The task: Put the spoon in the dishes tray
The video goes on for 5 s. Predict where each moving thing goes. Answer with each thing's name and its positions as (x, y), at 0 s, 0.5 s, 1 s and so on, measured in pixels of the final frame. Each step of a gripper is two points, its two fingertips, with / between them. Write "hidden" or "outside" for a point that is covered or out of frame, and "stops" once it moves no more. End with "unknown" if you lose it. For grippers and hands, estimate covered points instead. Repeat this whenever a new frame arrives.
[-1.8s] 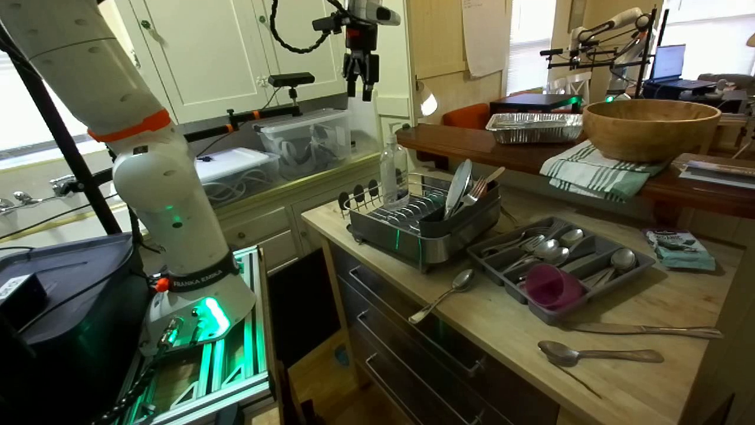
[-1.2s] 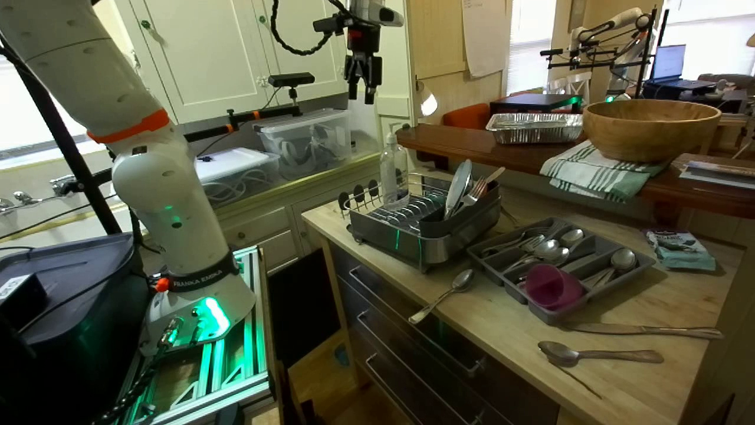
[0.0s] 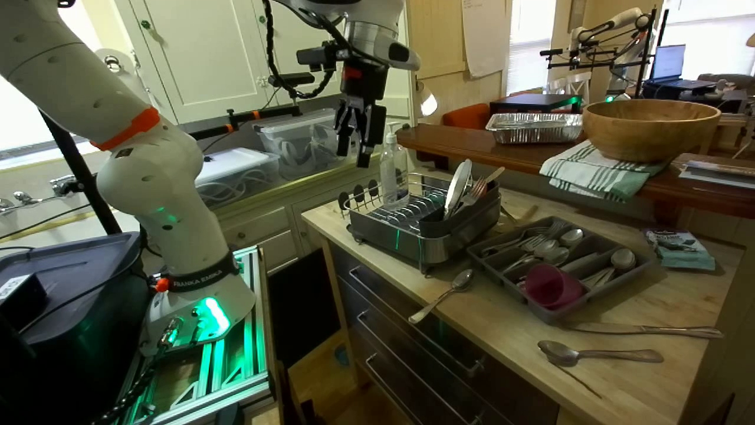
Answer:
gripper: (362, 168)/(342, 158) (380, 203)/(354, 189) (389, 261)/(368, 236) (400, 257)/(377, 234) (425, 298)/(400, 275) (428, 307)/(404, 285) (441, 301)/(412, 285) (444, 299)/(414, 283) (458, 308)/(428, 290) (463, 313)/(434, 295) (459, 310)/(436, 296)

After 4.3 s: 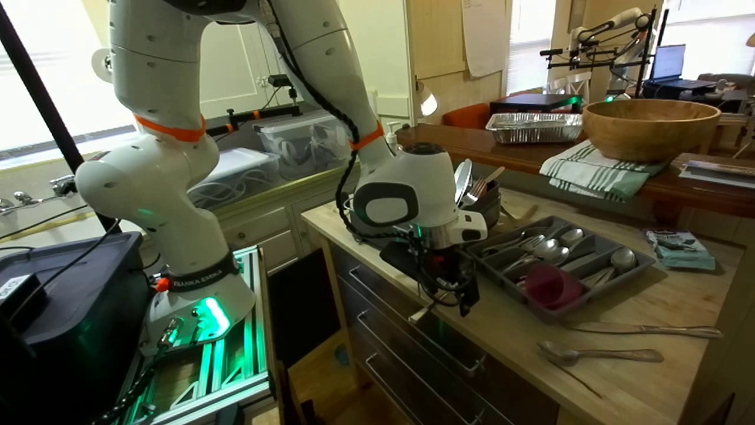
silver spoon: (444, 295) (445, 297) (446, 299) (447, 295) (447, 274) (446, 252) (446, 219) (446, 180) (444, 185) (442, 197) (446, 186)
gripper: (464, 313)/(434, 295) (462, 312)/(434, 295) (456, 305)/(444, 298) (451, 302)/(447, 300) (434, 301)/(430, 299) (441, 298)/(438, 296) (449, 205)/(446, 205) (447, 184)/(444, 184) (446, 187)/(442, 187) stops

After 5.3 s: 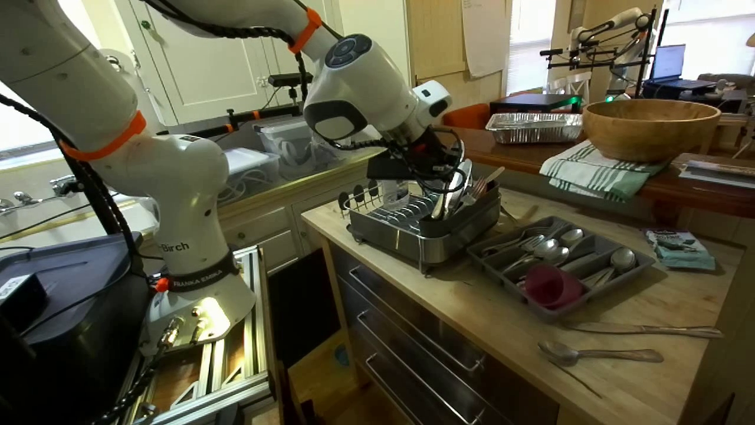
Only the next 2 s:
silver spoon: (448, 178) (451, 174) (458, 187) (464, 201) (464, 204)
gripper: (449, 179)/(446, 179) (447, 174)/(443, 174) (453, 189)/(449, 188) (458, 191)/(448, 188) (458, 160)/(431, 156)

